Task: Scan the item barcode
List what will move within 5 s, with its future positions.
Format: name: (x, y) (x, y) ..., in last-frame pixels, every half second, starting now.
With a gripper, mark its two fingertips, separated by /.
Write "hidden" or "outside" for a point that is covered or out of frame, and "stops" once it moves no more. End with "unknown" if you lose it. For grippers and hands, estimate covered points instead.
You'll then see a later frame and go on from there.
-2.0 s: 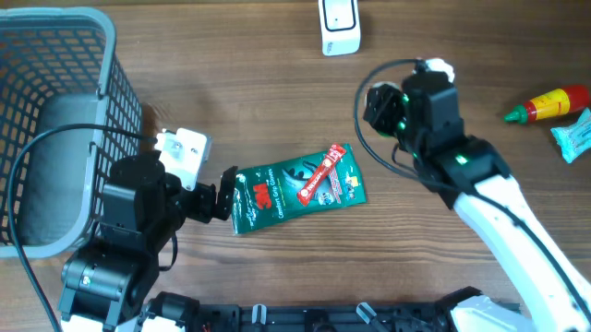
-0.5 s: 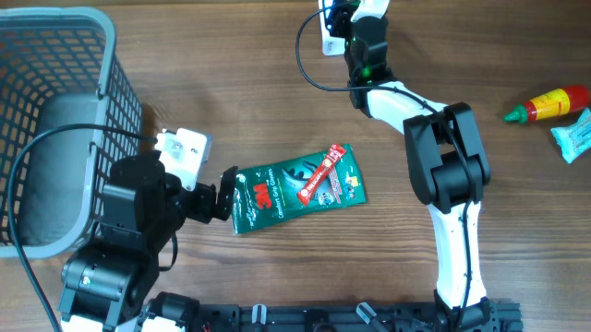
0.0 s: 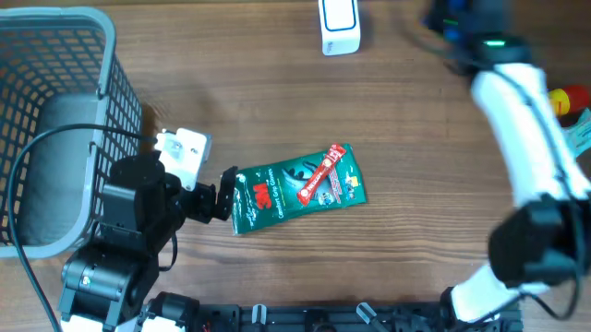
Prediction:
red coffee stick sachet: (321, 174) (321, 174) (321, 174) (321, 174) (321, 174) (321, 174) (329, 176) (349, 180) (352, 184) (350, 187) (348, 189)
green 3M gloves packet: (297, 189) (297, 189) (297, 189) (297, 189) (297, 189) (297, 189) (302, 190) (314, 194) (318, 195) stops
robot's right gripper: outside/(472, 13) (556, 130)/(570, 157) (540, 124)/(564, 162) (438, 102)/(466, 142) (296, 158)/(332, 175) (306, 166)/(331, 180) (314, 174)/(329, 182) (349, 178)/(377, 176) (334, 181)/(353, 182) (354, 194)/(370, 195) (350, 189)/(366, 190)

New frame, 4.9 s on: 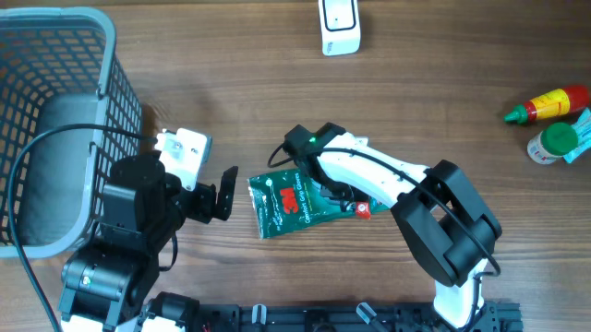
red coffee stick sachet: (349, 188) (344, 191) (332, 196) (317, 196) (321, 172) (326, 171) (339, 178) (347, 171) (371, 122) (352, 81) (336, 53)
robot's right gripper: (354, 192)/(369, 192) (357, 193)/(364, 193) (330, 191)/(331, 191) (313, 209)/(313, 209) (316, 173)/(316, 174) (316, 166)/(316, 167) (328, 177)/(328, 177) (343, 184)/(343, 184) (370, 142)/(371, 141) (350, 85)/(350, 84) (334, 32)/(334, 31)

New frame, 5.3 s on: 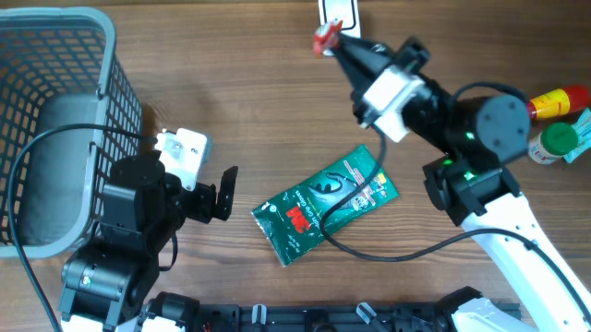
red coffee stick sachet: (327, 37) (318, 85) (328, 131) (353, 148) (346, 91) (317, 136) stops
robot's left gripper: (182, 152)/(235, 169) (182, 152)/(235, 169) (182, 152)/(235, 169) (182, 152)/(235, 169) (182, 152)/(235, 169) (182, 152)/(235, 169) (182, 152)/(235, 169) (182, 152)/(235, 169) (185, 148)/(238, 167) (266, 134)/(300, 139) (293, 131)/(295, 130)
robot's right gripper: (323, 35)/(323, 35) (305, 66)/(306, 66) (335, 128)/(335, 127) (348, 157)/(348, 157) (349, 91)/(352, 89) (344, 87)/(354, 91) (316, 108)/(347, 112) (317, 111)/(346, 110) (323, 130)/(351, 125) (332, 133)/(360, 134) (346, 127)/(374, 133)

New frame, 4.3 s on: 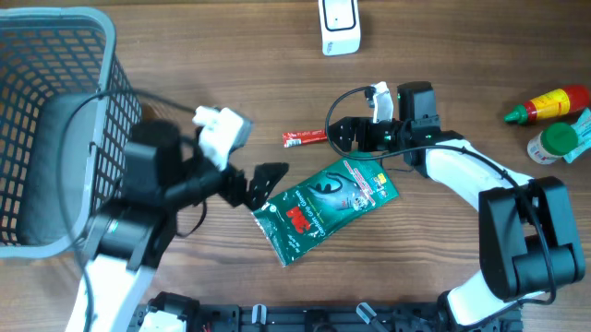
red coffee stick sachet: (317, 136) (317, 136) (317, 136) (319, 136) (318, 136) (318, 136) (316, 133) (343, 115) (369, 53) (353, 11) (349, 9)
robot's left gripper: (249, 136)/(287, 165) (280, 139)/(293, 133) (295, 137)/(297, 135) (296, 137)/(296, 137) (294, 138)/(294, 138) (294, 138)/(294, 138) (293, 138)/(293, 138) (291, 144)/(310, 114) (285, 151)/(309, 122) (274, 148)/(300, 120) (266, 147)/(292, 119)
robot's right gripper: (327, 131)/(355, 130) (346, 128)/(374, 133) (346, 119)/(374, 126) (331, 105)/(360, 102) (336, 116)/(354, 133) (321, 127)/(333, 138) (326, 127)/(328, 128) (356, 106)/(357, 106) (388, 15)/(390, 14) (364, 3)/(366, 3) (339, 25)/(340, 24)

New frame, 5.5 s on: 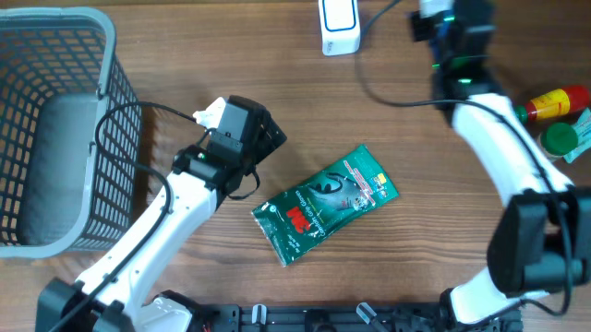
green 3M gloves packet: (325, 205) (325, 205) (325, 205) (325, 205) (325, 205) (324, 206) (328, 209) (346, 213) (379, 224) (374, 228) (358, 201)
robot's left gripper: (238, 156)/(273, 128) (255, 165)/(295, 143) (224, 176)/(268, 153) (207, 184)/(252, 159) (229, 179)/(273, 157) (244, 180)/(286, 159) (296, 177)/(296, 177) (300, 197)/(326, 182) (285, 193)/(320, 169) (283, 192)/(318, 168) (286, 196)/(322, 173)
robot's right gripper: outside (516, 70)/(518, 71) (511, 77)/(550, 113) (370, 154)/(400, 188) (355, 192)/(373, 218) (365, 203)/(365, 203) (373, 201)/(374, 201) (385, 200)/(385, 201) (434, 208)/(435, 208) (408, 195)/(409, 195) (400, 170)/(400, 171)

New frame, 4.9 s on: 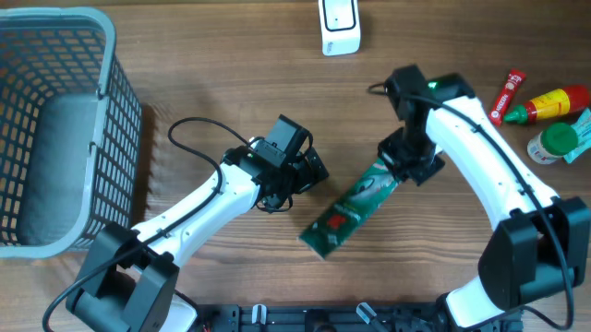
green 3M gloves packet: (356, 202) (368, 195) (372, 190) (372, 188) (371, 185) (360, 172) (348, 159) (344, 154) (341, 156) (335, 160) (364, 169)
robot's left gripper: (286, 196)/(323, 173) (285, 195)/(322, 172) (313, 189)/(355, 210) (335, 187)/(369, 220) (344, 192)/(360, 207) (343, 199)/(343, 199) (313, 183)/(313, 183) (316, 186)/(318, 186) (318, 183)/(320, 183) (318, 183)/(320, 184) (303, 176)/(335, 195)
robot's right gripper: (399, 178)/(399, 178) (411, 168)/(411, 168) (417, 167)/(417, 167) (413, 166)/(414, 167) (413, 168)/(414, 168) (392, 133)/(432, 152) (373, 118)/(412, 147) (356, 105)/(390, 138) (349, 116)/(377, 143) (355, 129)/(360, 134) (387, 166)/(388, 166)

